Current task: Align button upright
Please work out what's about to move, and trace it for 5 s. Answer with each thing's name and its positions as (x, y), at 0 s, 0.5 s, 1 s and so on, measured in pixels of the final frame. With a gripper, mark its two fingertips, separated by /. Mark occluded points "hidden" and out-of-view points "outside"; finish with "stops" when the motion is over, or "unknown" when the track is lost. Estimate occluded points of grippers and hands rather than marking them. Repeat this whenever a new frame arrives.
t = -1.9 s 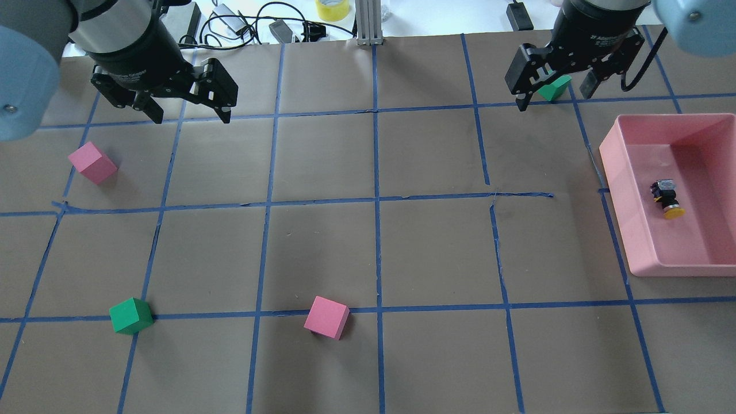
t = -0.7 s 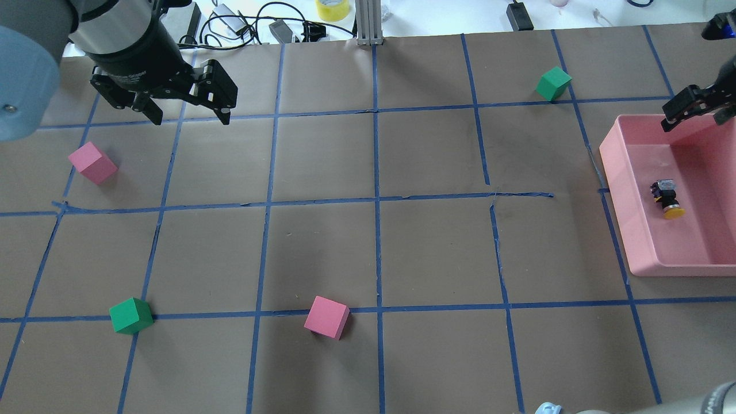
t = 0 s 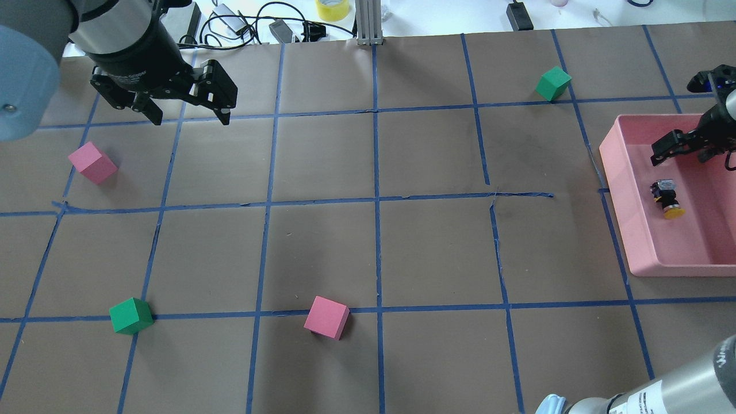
yellow-capped black push button: (667, 199) (667, 199) (667, 199) (667, 199) (667, 199) (667, 199) (669, 199) (676, 200) (683, 199) (686, 159) (677, 123)
robot's right gripper: (657, 160)/(701, 158) (652, 174)/(694, 172) (653, 176)/(694, 175) (652, 177)/(694, 175) (654, 178)/(695, 176) (653, 187)/(693, 185) (653, 191)/(692, 188) (670, 199)/(690, 197) (677, 195)/(695, 193) (688, 170)/(708, 167) (666, 113)/(686, 110)

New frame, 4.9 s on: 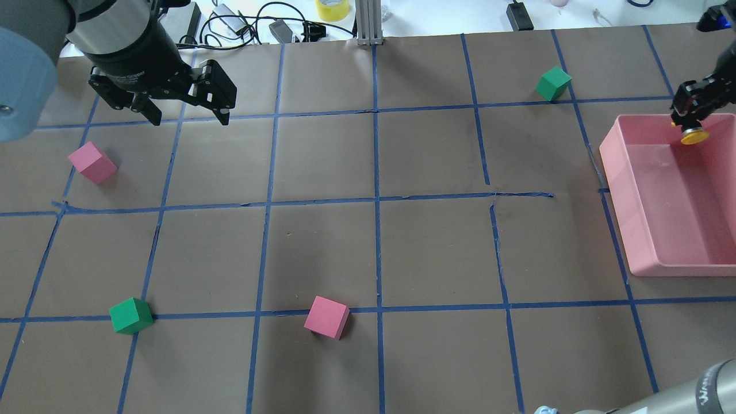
yellow-capped black push button: (689, 125) (603, 112) (506, 127) (401, 158) (389, 172) (377, 185) (366, 197) stops
robot's left gripper: (162, 120)/(224, 120) (162, 120)/(224, 120) (162, 120)/(224, 120) (162, 120)/(224, 120) (162, 120)/(225, 119) (162, 120)/(225, 120) (162, 120)/(225, 120) (162, 120)/(224, 119) (160, 117)/(223, 116) (161, 105)/(224, 104) (191, 102)/(253, 98)
robot's right gripper: (677, 120)/(698, 116) (557, 101)/(577, 98) (433, 131)/(452, 131) (379, 159)/(397, 159) (355, 180)/(372, 179) (353, 186)/(369, 186) (356, 193)/(373, 192) (357, 197)/(374, 196) (353, 193)/(377, 191) (358, 166)/(400, 164) (458, 122)/(507, 117)

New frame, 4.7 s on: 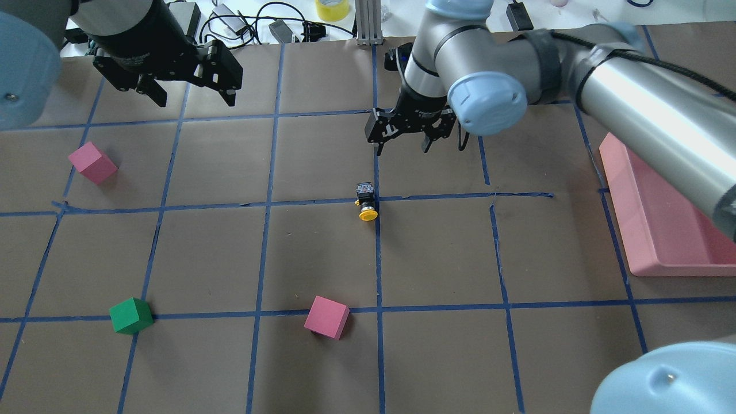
robot's left gripper: (167, 102)/(230, 101) (209, 106)/(268, 102) (256, 134)/(311, 127) (299, 160)/(347, 151) (319, 186)/(362, 179) (337, 203)/(376, 198) (348, 206)/(385, 200) (348, 206)/(380, 201) (352, 207)/(375, 204) (357, 202)/(373, 199) (358, 197)/(372, 195)
robot's right gripper: (380, 151)/(423, 149) (488, 116)/(541, 109) (512, 115)/(572, 104) (492, 122)/(553, 111) stops

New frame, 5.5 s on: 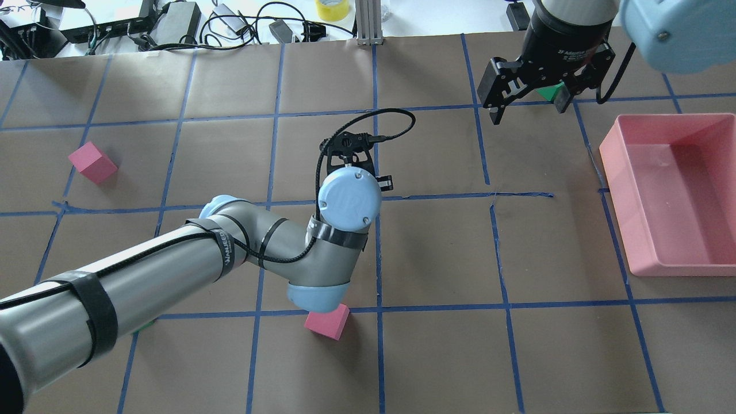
yellow-capped black push button: hidden (354, 179) (361, 180) (370, 182) (379, 188) (376, 195) stops
robot's left gripper: (350, 187)/(364, 184) (347, 181)/(361, 174) (356, 189)/(367, 179) (365, 184)/(374, 173) (374, 192)/(382, 182) (370, 200)/(379, 189) (355, 193)/(379, 163) (326, 165)/(359, 130) (258, 167)/(311, 144) (190, 136)/(255, 137) (156, 116)/(219, 119)

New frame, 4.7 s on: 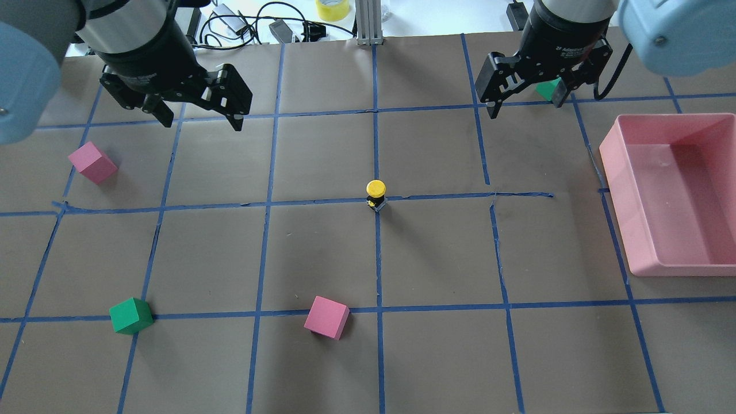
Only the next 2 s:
robot's left gripper: (175, 124)/(239, 127) (156, 116)/(218, 119) (171, 128)/(231, 130) stops

